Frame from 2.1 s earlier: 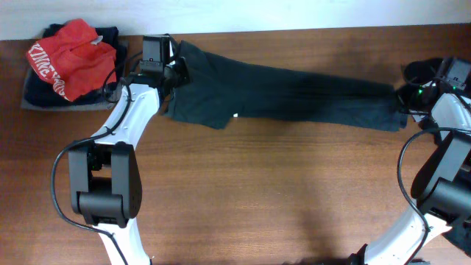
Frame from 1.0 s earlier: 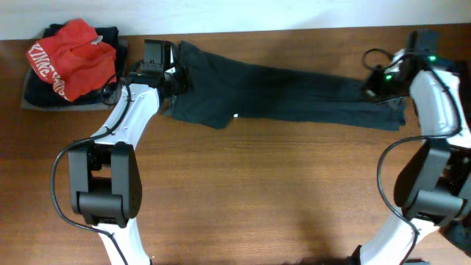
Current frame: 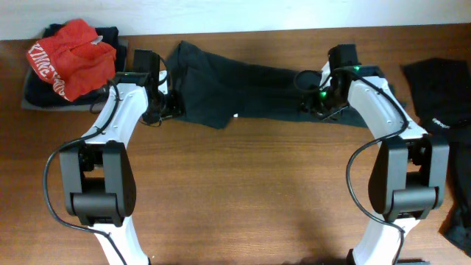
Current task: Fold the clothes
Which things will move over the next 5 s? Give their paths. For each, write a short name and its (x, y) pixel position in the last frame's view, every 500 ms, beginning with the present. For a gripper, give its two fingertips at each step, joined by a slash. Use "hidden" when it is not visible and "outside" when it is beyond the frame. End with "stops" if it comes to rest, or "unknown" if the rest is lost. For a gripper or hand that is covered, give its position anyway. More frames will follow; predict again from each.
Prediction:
robot's left gripper: (163, 117)/(183, 112) (170, 119)/(188, 115) (172, 121)/(190, 116) (177, 116)/(184, 114) (178, 115)/(182, 114) (172, 114)/(182, 112) (174, 115)/(179, 114) (176, 116)/(176, 116) (177, 101)/(177, 101) (182, 102)/(182, 102) (185, 90)/(185, 90)
robot's right gripper: (298, 107)/(313, 112) (297, 117)/(314, 123) (296, 121)/(313, 127) stops

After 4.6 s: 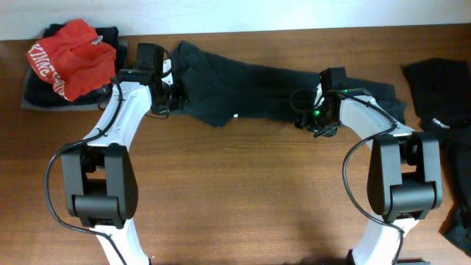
robot's left gripper: (183, 102)/(183, 102) (187, 82)/(187, 82) (192, 55)/(192, 55) (191, 42)/(191, 42) (185, 47)/(185, 47) (170, 55)/(191, 47) (160, 58)/(192, 51) (157, 72)/(189, 67) (162, 75)/(194, 70) stops
robot's right gripper: (295, 122)/(312, 127) (295, 120)/(312, 126) (295, 120)/(311, 125) (295, 120)/(311, 125) (295, 120)/(311, 125) (293, 120)/(310, 125) (294, 119)/(312, 125) (327, 91)/(337, 96) (327, 107)/(327, 107) (338, 101)/(338, 101) (346, 90)/(346, 90)

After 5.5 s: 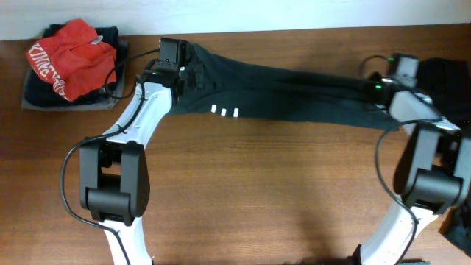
robot's left gripper: (163, 80)/(195, 76) (200, 81)/(219, 84) (216, 87)/(236, 92) (216, 88)/(237, 93) (216, 88)/(237, 93) (216, 88)/(237, 93) (250, 91)/(252, 91) (259, 94)/(259, 94) (255, 89)/(255, 89) (253, 83)/(253, 83) (254, 87)/(254, 87)
robot's right gripper: (372, 89)/(373, 89) (405, 74)/(407, 76) (373, 104)/(376, 106) (370, 99)/(373, 101) (374, 86)/(376, 88) (381, 90)/(383, 93) (381, 66)/(397, 80) (340, 89)/(353, 97) (324, 104)/(337, 111) stops

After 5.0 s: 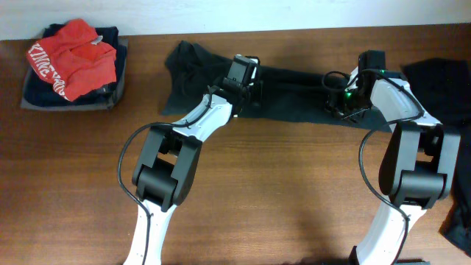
robot's left gripper: (254, 87)/(254, 87) (255, 90)/(255, 90) (256, 82)/(256, 82) (244, 74)/(244, 74) (214, 47)/(217, 47) (194, 69)/(216, 76) (208, 78)/(236, 87) (202, 81)/(230, 89) (201, 87)/(229, 95) stops
robot's right gripper: (322, 106)/(335, 114) (322, 106)/(335, 113) (322, 106)/(334, 114) (322, 108)/(334, 115) (322, 108)/(334, 116) (323, 110)/(335, 118) (364, 82)/(390, 97) (416, 103)/(447, 118) (394, 108)/(420, 122) (385, 109)/(408, 123) (373, 103)/(387, 109)

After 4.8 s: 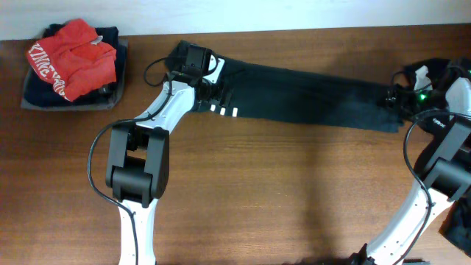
dark green shirt with white print: (275, 91) (273, 91) (293, 98) (300, 102) (292, 101) (289, 100) stops
robot's right gripper: (376, 102)/(399, 114) (380, 110)/(380, 110) (418, 126)/(418, 126) (399, 110)/(400, 110) (363, 105)/(365, 105) (345, 102)/(355, 104) (368, 87)/(380, 90) (355, 117)/(355, 117) (322, 126)/(323, 126) (353, 77)/(355, 77) (356, 85)/(357, 85)

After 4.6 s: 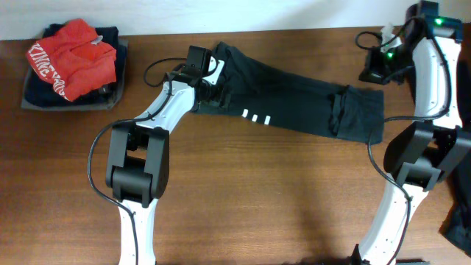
dark green shirt with white print: (288, 100) (288, 100) (288, 100) (288, 100) (288, 100) (288, 100) (281, 98) stops
robot's right gripper: (360, 77)/(361, 77) (357, 87)/(358, 87) (351, 91)/(351, 91) (359, 81)/(359, 81) (374, 84)/(374, 84) (347, 116)/(347, 116) (332, 114)/(332, 114) (355, 95)/(380, 104) (358, 114)/(379, 124) (348, 111)/(365, 121) (352, 118)/(353, 118)

